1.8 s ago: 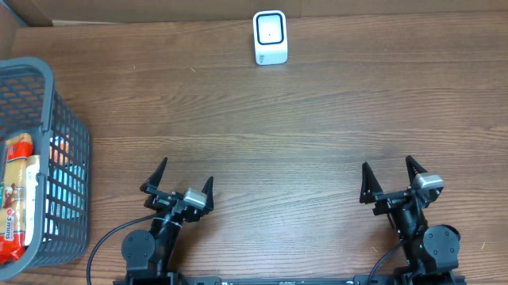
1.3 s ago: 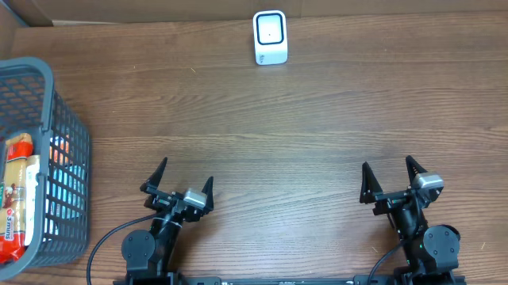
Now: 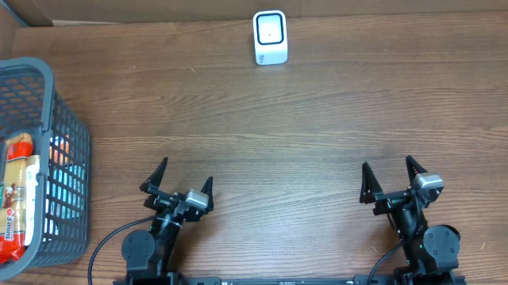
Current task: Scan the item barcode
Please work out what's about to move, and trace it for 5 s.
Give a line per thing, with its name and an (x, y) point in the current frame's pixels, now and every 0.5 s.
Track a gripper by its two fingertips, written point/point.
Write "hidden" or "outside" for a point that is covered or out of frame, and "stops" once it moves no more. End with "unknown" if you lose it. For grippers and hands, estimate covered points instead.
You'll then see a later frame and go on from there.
left gripper: (167, 157)/(212, 177) (170, 156)/(217, 177) (169, 158)/(217, 176) (164, 146)/(214, 167) (166, 111)/(208, 127) (161, 73)/(182, 81) (71, 44)/(88, 54) (29, 76)/(43, 88) (7, 103)/(21, 120) (17, 125)/(34, 149) (25, 142)/(42, 161)

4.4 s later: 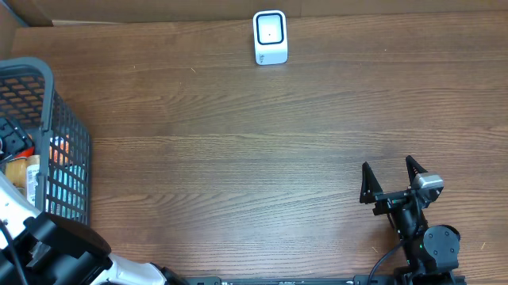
white tube with gold cap: (32, 199) (32, 199) (32, 199) (32, 199) (35, 198) (23, 157) (61, 104) (182, 116) (198, 131) (213, 146) (225, 158)
left gripper: (14, 120)/(32, 144) (25, 140)/(41, 161) (27, 151)/(45, 160) (24, 169)/(42, 169) (30, 170)/(42, 170) (17, 136)/(27, 138) (62, 91)/(69, 100) (189, 86)/(193, 104) (199, 82)/(203, 102) (208, 78)/(213, 100) (192, 76)/(199, 100)

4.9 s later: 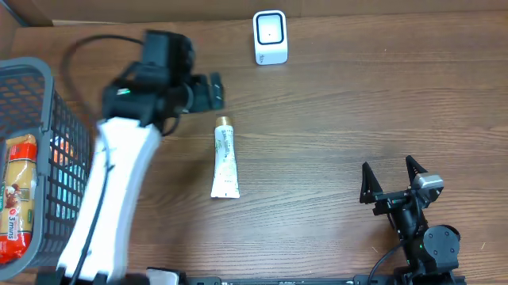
orange spaghetti pack: (17, 198) (17, 198) (17, 198) (17, 198) (17, 198) (17, 198) (19, 188) (21, 177) (35, 163) (100, 145) (160, 137)
grey plastic basket: (36, 166) (36, 166) (36, 166) (36, 166) (36, 166) (36, 166) (35, 165) (34, 163) (34, 161) (35, 157) (36, 154)
left gripper: (216, 74)/(221, 98) (97, 83)/(111, 106) outside outside outside (9, 173)/(33, 174) (12, 164)/(34, 165) (15, 153)/(34, 153) (31, 142)/(47, 143) (96, 130)/(108, 135) (156, 128)/(165, 133)

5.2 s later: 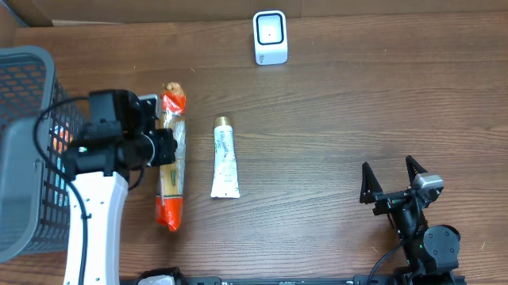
orange spaghetti pack: (171, 157) (177, 175) (185, 188) (192, 191) stops
left gripper: (165, 147)/(178, 146) (171, 163)/(184, 162) (179, 164)/(190, 170) (178, 130)/(186, 154) (146, 93)/(157, 123) (78, 62)/(100, 97) (16, 67)/(43, 98) (9, 85)/(28, 107) (2, 102)/(12, 116) (8, 121)/(27, 141) (32, 145)/(42, 167)

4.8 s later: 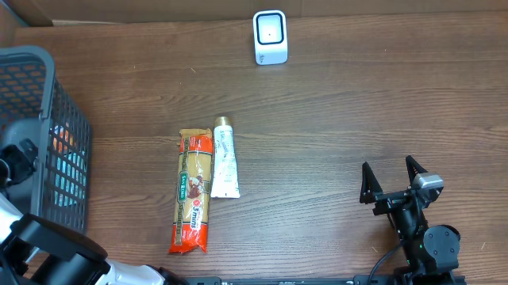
teal packet: (68, 180) (68, 180) (65, 176) (57, 175) (25, 147) (75, 132) (206, 141) (250, 155) (258, 165) stops
left gripper: (27, 140)/(38, 162) (38, 153)/(49, 173) (46, 160)/(54, 174) (42, 164)/(48, 172) (16, 139)/(20, 145) (73, 123)/(75, 130) (211, 128)/(209, 139) (262, 136)/(265, 148) (256, 107)/(267, 122) (79, 59)/(95, 82) (6, 81)/(19, 95)

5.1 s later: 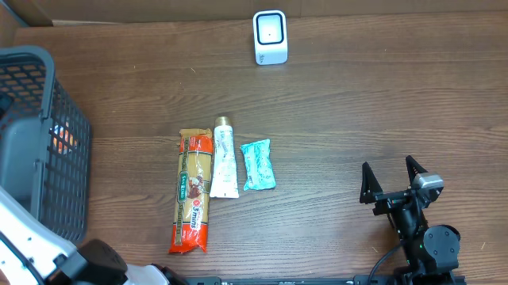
small orange packet: (63, 139) (63, 139) (63, 139) (63, 139) (19, 96) (137, 85) (243, 135) (281, 158) (286, 161) stops
left gripper: (2, 91)/(13, 101) (9, 97)/(26, 112) (46, 125)/(54, 146) (54, 131)/(60, 144) (17, 93)/(26, 106) (136, 82)/(140, 96) (243, 129)/(245, 143) (286, 147)/(288, 162) (274, 121)/(278, 139) (232, 95)/(236, 117) (212, 98)/(213, 127)

